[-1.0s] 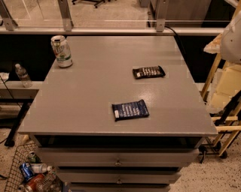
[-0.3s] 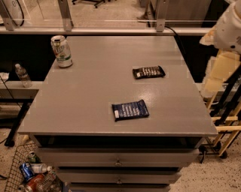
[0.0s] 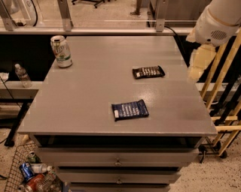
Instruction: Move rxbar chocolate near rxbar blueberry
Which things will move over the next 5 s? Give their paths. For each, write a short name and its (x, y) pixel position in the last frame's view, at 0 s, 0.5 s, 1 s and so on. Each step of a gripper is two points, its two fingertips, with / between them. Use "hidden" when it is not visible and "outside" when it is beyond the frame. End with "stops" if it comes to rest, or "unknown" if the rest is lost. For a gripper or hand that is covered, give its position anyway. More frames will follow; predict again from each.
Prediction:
black chocolate rxbar: (149, 72) (149, 72) (149, 72) (149, 72) (149, 72) (149, 72) (148, 69) (148, 67) (146, 61) (148, 66) (152, 77)
robot gripper: (191, 81)/(187, 39) (177, 77)/(175, 41) (167, 79)/(168, 45) (159, 81)/(162, 50) (155, 82)/(157, 56) (153, 78)/(154, 62) (151, 72)/(153, 64) (151, 70)/(152, 61) (150, 64)/(151, 54) (152, 70)/(152, 59) (156, 81)/(156, 70)

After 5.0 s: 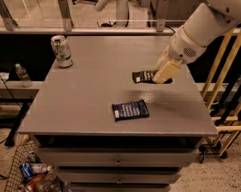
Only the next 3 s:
black chocolate rxbar: (152, 77) (155, 87) (157, 95) (158, 100) (157, 102) (157, 104) (156, 106)
robot gripper: (156, 81)/(156, 70) (160, 91)/(160, 80) (161, 98)/(161, 88) (162, 103)/(162, 93) (162, 105)/(161, 94) (163, 110)/(163, 86) (165, 114)/(166, 79)

